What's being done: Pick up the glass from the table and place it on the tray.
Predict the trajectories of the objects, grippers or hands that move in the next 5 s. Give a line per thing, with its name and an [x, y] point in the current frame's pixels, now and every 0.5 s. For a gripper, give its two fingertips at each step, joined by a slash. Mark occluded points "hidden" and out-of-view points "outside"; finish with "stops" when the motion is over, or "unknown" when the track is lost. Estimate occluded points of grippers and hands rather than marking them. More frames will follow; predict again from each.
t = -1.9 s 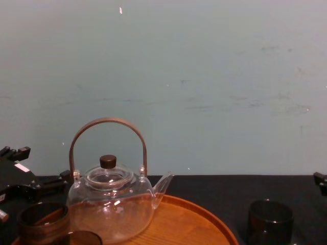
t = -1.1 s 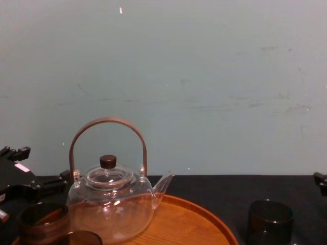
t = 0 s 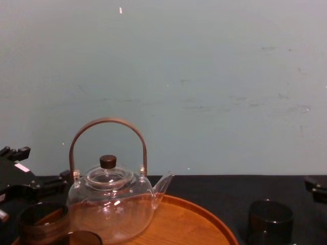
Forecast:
right gripper: [307, 182]/[326, 156] [293, 195]/[326, 165] [280, 217]/[319, 181] [293, 240]/[325, 204] outside outside outside outside outside outside outside

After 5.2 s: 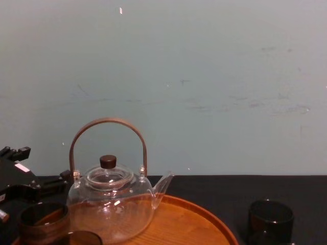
smoky glass cup: hidden hidden hidden hidden [271, 242] [222, 238] [173, 238] [155, 240] [151, 242] stops
right gripper: outside outside outside outside outside [211, 244]/[234, 234] [162, 244]/[185, 232] [144, 244]/[168, 235] [139, 244]/[163, 242] [137, 244]/[164, 240] [135, 244]/[167, 232]

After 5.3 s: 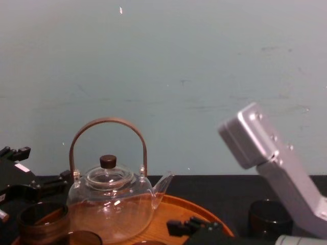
right gripper: [134, 244]/[169, 227] [180, 244]/[213, 221] [223, 244]/[255, 216] [255, 237]/[288, 214] [286, 230]/[322, 211] [285, 230]/[321, 210] [278, 228]/[313, 209] [270, 225]/[304, 208] [262, 223]/[296, 206] [255, 224]/[286, 209] [251, 227]/[280, 211]

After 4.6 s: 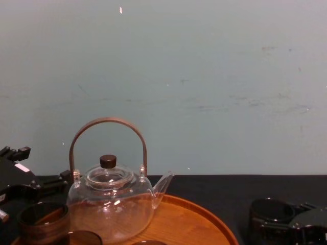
smoky glass cup: [271, 225] [272, 224] [272, 224] [272, 224] [272, 224] [261, 212] [210, 199] [187, 212] [181, 225] stops
right gripper: [253, 225]/[284, 209] [250, 228]/[279, 212] [250, 228]/[279, 212] [250, 228]/[279, 212] [250, 228]/[279, 212] [240, 214]/[268, 200] [189, 204]/[217, 186] [166, 219]/[193, 198] [160, 234]/[189, 211] [161, 236]/[192, 211] [161, 235]/[192, 210]

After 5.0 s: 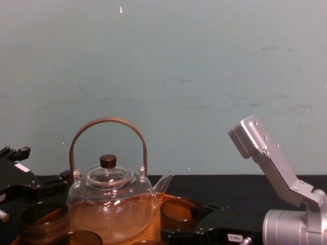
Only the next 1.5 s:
right gripper: [161, 235]/[192, 210] [161, 219]/[192, 194] [189, 208]/[220, 187] [234, 203]/[267, 187]

